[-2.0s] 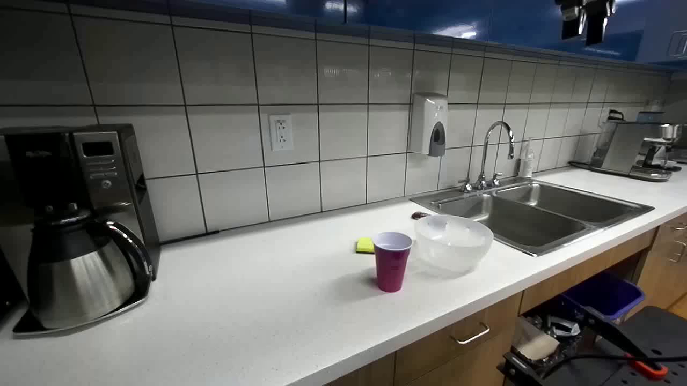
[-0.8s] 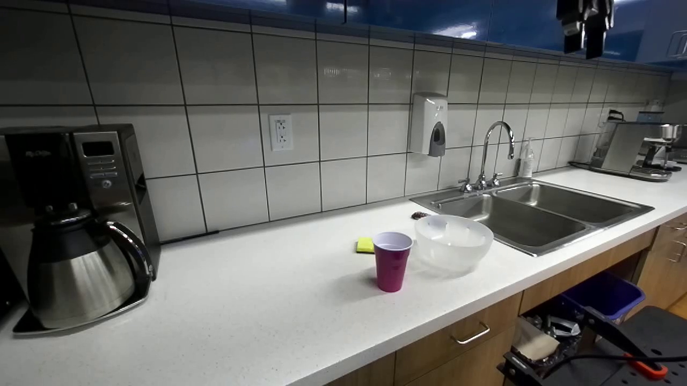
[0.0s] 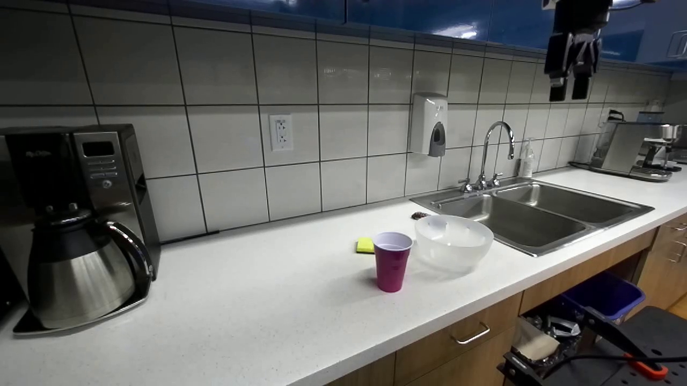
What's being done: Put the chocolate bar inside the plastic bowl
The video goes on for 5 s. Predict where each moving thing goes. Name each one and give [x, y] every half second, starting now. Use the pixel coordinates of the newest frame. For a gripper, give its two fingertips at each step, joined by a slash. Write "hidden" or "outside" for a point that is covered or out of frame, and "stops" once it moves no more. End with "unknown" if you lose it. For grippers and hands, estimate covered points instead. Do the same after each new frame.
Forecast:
gripper: [577, 100]/[559, 102] [567, 128]/[548, 134] [553, 148]/[532, 155] [548, 157]/[525, 163] [537, 167]/[513, 174] [527, 179]/[502, 187] [514, 184]/[491, 193] [494, 192]/[475, 202] [485, 193]/[470, 205] [473, 195]/[462, 207] [463, 199]/[452, 211]

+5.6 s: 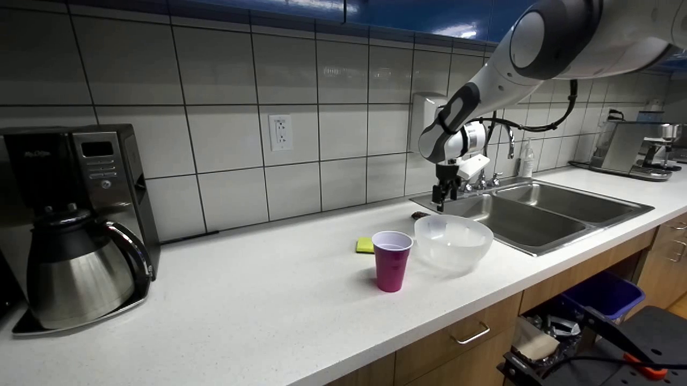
dark-wrapped chocolate bar: [428, 220] [428, 220] [428, 220] [428, 220] [428, 220] [428, 219] [427, 217] [426, 210] [426, 199] [428, 191] [434, 193]
gripper: [453, 200]/[442, 212] [445, 205]/[434, 216] [442, 209]/[431, 220] [443, 212]/[432, 222] [442, 218]/[433, 225] [440, 227]/[437, 229] [441, 226]/[438, 228] [439, 214]/[436, 216] [440, 205]/[436, 207] [442, 197]/[438, 199] [449, 198]/[446, 200]

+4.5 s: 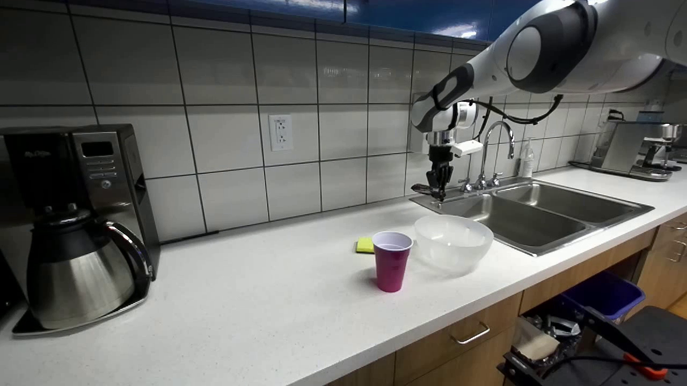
dark-wrapped chocolate bar: [428, 191] [434, 193] [447, 198] [453, 201] [459, 208] [462, 219] [455, 234] [449, 246] stops
gripper: [442, 197]/[439, 199] [449, 198]/[446, 200] [462, 204]/[459, 205] [470, 206]/[467, 208] [476, 214]/[474, 216] [480, 222]/[479, 224] [476, 227]/[475, 229] [474, 229]/[473, 236] [474, 218]/[473, 229] [477, 206]/[472, 218] [480, 201]/[472, 212]

